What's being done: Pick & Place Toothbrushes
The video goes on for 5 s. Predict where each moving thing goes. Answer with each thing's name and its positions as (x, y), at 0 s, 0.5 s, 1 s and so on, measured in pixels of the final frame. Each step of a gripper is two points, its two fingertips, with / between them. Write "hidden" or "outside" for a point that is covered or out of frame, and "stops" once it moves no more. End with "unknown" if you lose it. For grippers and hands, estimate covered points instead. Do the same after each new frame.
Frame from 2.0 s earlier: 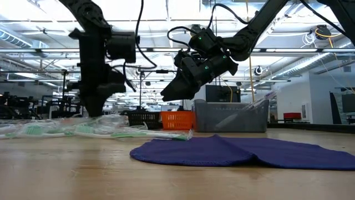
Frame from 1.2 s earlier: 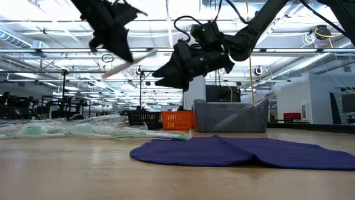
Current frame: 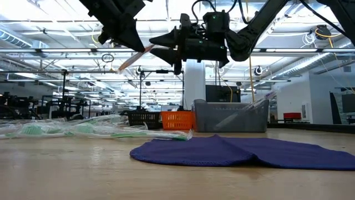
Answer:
wrapped orange toothbrush: (141, 54) (142, 54) (151, 69) (160, 80) (170, 92) (178, 101) (181, 103) (185, 104) (187, 106) stops
robot's left gripper: (144, 51)/(144, 51) (144, 51)/(144, 51) (137, 57)/(141, 55) (135, 58)/(139, 57) (135, 59)/(139, 57) (135, 59)/(139, 57) (135, 59)/(139, 57) (133, 62)/(138, 61) (111, 96)/(116, 94) (97, 118)/(102, 117) (97, 125)/(102, 124)
robot's right gripper: (151, 43)/(151, 51) (152, 46)/(152, 47) (159, 61)/(159, 62) (175, 80)/(175, 80) (182, 88)/(182, 88) (181, 89)/(183, 92) (181, 86)/(185, 91) (182, 70)/(185, 76) (180, 68)/(181, 75) (181, 71)/(182, 77) (181, 71)/(182, 78)

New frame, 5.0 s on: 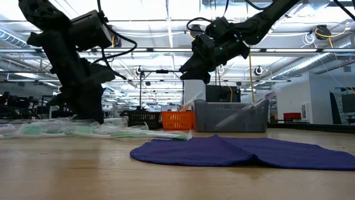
wrapped green toothbrush: (90, 124) (104, 110) (121, 92) (135, 81) (145, 89) (146, 106) (145, 115) stops
robot's left gripper: (97, 125)/(102, 124) (111, 114)/(111, 114) (132, 80)/(132, 80) (143, 70)/(143, 70) (150, 83)/(150, 83) (147, 97)/(148, 97) (150, 96)/(155, 94) (126, 102)/(131, 101) (124, 102)/(130, 100) (120, 105)/(127, 104) (117, 120)/(123, 120)
robot's right gripper: (181, 71)/(182, 78) (186, 77)/(186, 84) (194, 86)/(193, 94) (191, 76)/(189, 85) (190, 68)/(187, 77) stops

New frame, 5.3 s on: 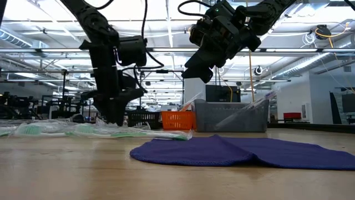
wrapped green toothbrush: (145, 116) (151, 116) stops
wrapped orange toothbrush: (114, 125) (115, 124) (116, 96) (138, 61) (148, 50) (151, 47) (157, 59) (167, 73) (176, 87) (186, 101) (191, 102)
black plastic basket: (144, 120) (150, 120) (153, 120) stops
robot's left gripper: (114, 125)/(121, 126) (118, 128)/(118, 128) (108, 102)/(108, 102) (142, 57)/(142, 57) (149, 47)/(150, 47) (156, 44)/(157, 44) (157, 50)/(158, 50) (142, 59)/(143, 59) stops
robot's right gripper: (189, 67)/(186, 76) (189, 67)/(187, 77) (189, 69)/(186, 77) (169, 52)/(170, 59) (165, 36)/(166, 45) (165, 37)/(166, 45) (166, 40)/(166, 41) (182, 62)/(182, 63) (191, 77)/(191, 78) (190, 87)/(190, 88) (188, 85)/(193, 90)

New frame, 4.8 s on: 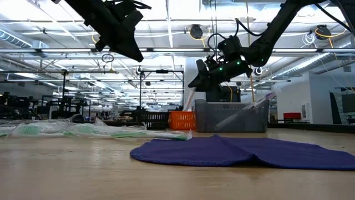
wrapped purple toothbrush: (114, 128) (114, 128) (114, 128) (114, 128) (114, 128) (114, 128) (119, 122) (131, 105) (155, 76) (174, 50) (179, 41)
robot's left gripper: (142, 60)/(143, 59) (142, 60)/(143, 59) (141, 60)/(142, 60) (131, 72)/(132, 72) (115, 108)/(115, 109) (112, 126)/(108, 131) (111, 131)/(110, 132) (115, 119)/(115, 119) (150, 81)/(150, 81) (172, 54)/(172, 54) (174, 48)/(175, 47)
robot's right gripper: (189, 86)/(193, 89) (186, 76)/(192, 82) (185, 62)/(190, 69) (186, 68)/(187, 76) (193, 61)/(187, 72) (194, 59)/(188, 71) (196, 60)/(189, 72) (197, 70)/(192, 79) (200, 56)/(196, 66) (187, 38)/(186, 48) (180, 33)/(180, 36)

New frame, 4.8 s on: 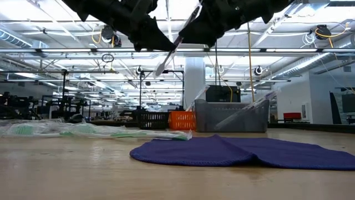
wrapped purple toothbrush: (179, 41) (179, 41) (199, 51) (219, 73) (229, 83) (241, 96) (236, 112) stops
wrapped green toothbrush: (133, 135) (133, 135) (133, 135) (133, 135) (133, 135) (133, 135) (133, 135) (133, 135) (134, 132) (156, 84) (178, 36)
robot's left gripper: (174, 48)/(174, 48) (174, 48)/(175, 47) (158, 60)/(160, 58) (141, 73)/(141, 70) (135, 70)/(134, 66) (136, 70)/(134, 66) (127, 81)/(123, 76) (117, 131)/(112, 132) (115, 132)/(115, 132) (156, 57)/(156, 57) (179, 17)/(179, 17)
robot's right gripper: (182, 35)/(182, 41) (180, 34)/(180, 35) (200, 44)/(200, 44) (226, 64)/(226, 65) (229, 74)/(230, 75) (227, 72)/(230, 76) (228, 49)/(231, 56) (229, 43)/(229, 51) (229, 45)/(229, 53) (231, 41)/(229, 52) (226, 18)/(223, 30)

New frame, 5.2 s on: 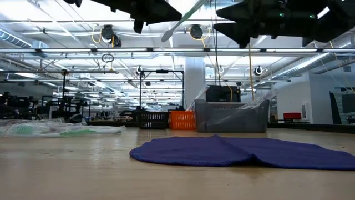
wrapped green toothbrush: (186, 17) (190, 23) (196, 30) (187, 39) (176, 48) (170, 57) (156, 74) (151, 90) (154, 101) (158, 112) (159, 114)
robot's left gripper: (181, 16)/(181, 16) (185, 22)/(185, 22) (180, 34)/(180, 33) (176, 43)/(180, 41) (175, 50)/(179, 47) (174, 57)/(174, 57) (159, 73)/(159, 73) (149, 83)/(149, 82) (152, 102)/(152, 102) (149, 103)/(156, 100) (138, 93)/(142, 90)
robot's right gripper: (216, 14)/(214, 26) (200, 7)/(198, 18) (198, 18)/(198, 19) (187, 27)/(187, 28) (172, 39)/(172, 40) (175, 43)/(175, 45) (193, 58)/(193, 65) (196, 65)/(195, 71) (195, 64)/(194, 70) (195, 66)/(194, 71) (197, 70)/(196, 75)

